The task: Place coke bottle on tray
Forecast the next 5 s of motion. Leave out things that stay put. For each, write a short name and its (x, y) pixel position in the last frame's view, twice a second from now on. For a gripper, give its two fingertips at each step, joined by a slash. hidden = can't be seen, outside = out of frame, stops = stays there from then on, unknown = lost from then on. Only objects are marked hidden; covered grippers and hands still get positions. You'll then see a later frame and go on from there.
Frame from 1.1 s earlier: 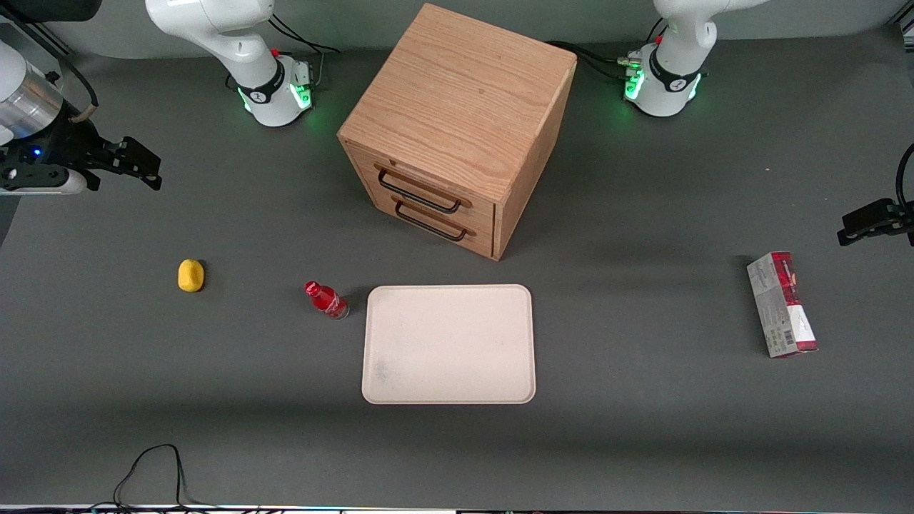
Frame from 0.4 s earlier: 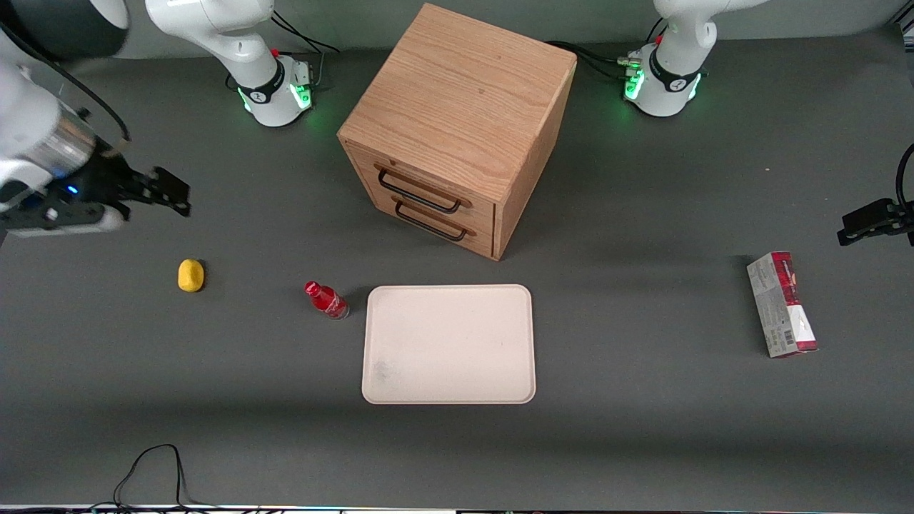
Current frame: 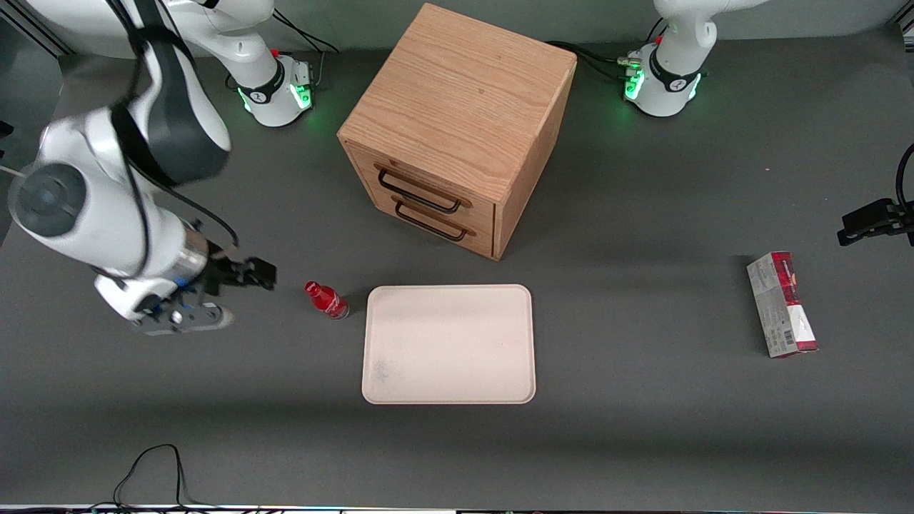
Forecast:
red coke bottle: (327, 300) (327, 300) (327, 300) (327, 300) (324, 305) (320, 311) (294, 300) (325, 326) (377, 369) (385, 367) (387, 367)
gripper: (221, 291)/(271, 286) (277, 316)/(320, 313) (289, 302)/(330, 300) (291, 295)/(329, 294) (307, 291)/(324, 290) (304, 299)/(319, 298) (269, 285)/(287, 283) (302, 313)/(321, 309) (355, 359)/(371, 355) (364, 356)/(379, 352) (356, 365)/(392, 356)

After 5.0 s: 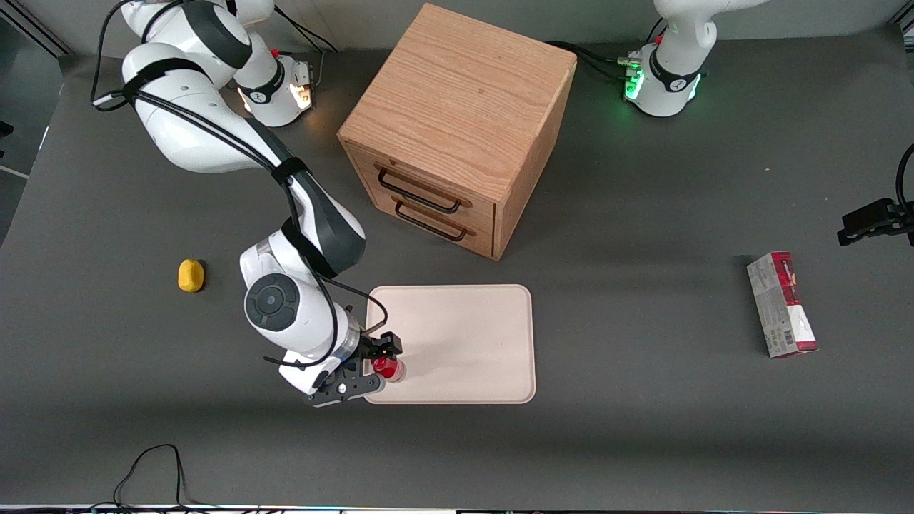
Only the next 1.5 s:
gripper: (356, 365)/(392, 356) (335, 358)/(383, 346) (222, 297)/(270, 294) (156, 218)/(204, 216)

